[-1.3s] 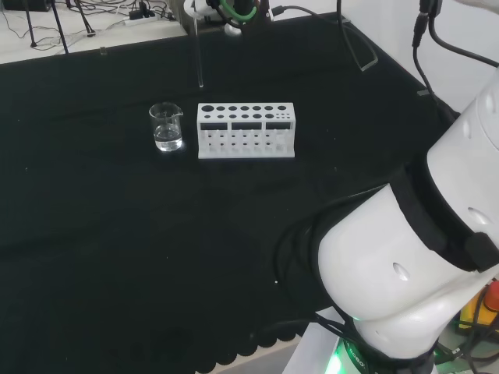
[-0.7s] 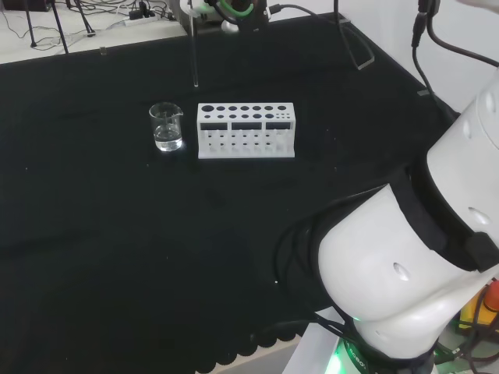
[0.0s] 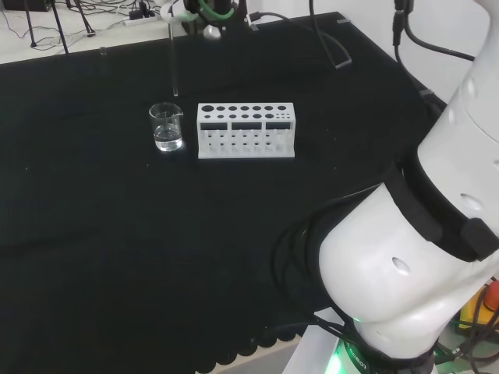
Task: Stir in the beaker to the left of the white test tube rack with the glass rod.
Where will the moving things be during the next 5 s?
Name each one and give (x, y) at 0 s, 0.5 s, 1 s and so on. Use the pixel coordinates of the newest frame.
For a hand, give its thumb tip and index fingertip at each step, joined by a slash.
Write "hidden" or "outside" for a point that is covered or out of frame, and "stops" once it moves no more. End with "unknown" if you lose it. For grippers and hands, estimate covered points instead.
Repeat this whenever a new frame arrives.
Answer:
glass rod: (172, 53) (153, 62) (152, 62) (154, 61) (166, 69) (169, 82) (169, 93) (171, 95) (172, 93) (173, 91) (163, 89)
five-fingered robot hand: (166, 12)/(172, 16) (147, 20)/(153, 24) (145, 21)/(152, 25) (148, 21)/(154, 25) (159, 30)/(165, 34) (162, 44)/(169, 48) (164, 56)/(170, 60) (165, 59)/(172, 62) (167, 56)/(173, 60) (169, 54)/(175, 58) (157, 52)/(164, 56)

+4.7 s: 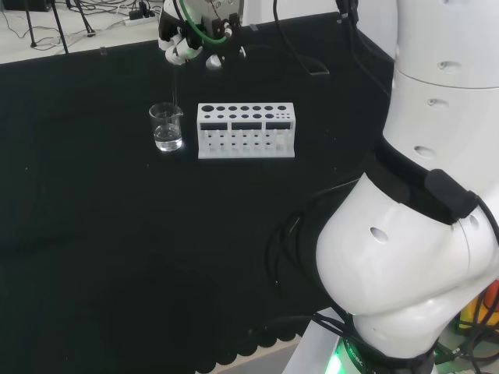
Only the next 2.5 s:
glass rod: (174, 90) (160, 88) (168, 87) (172, 92) (161, 91) (166, 90)
five-fingered robot hand: (169, 53)/(175, 57) (155, 52)/(161, 55) (162, 50)/(169, 54) (167, 55)/(174, 59) (155, 54)/(162, 58) (162, 54)/(168, 58)

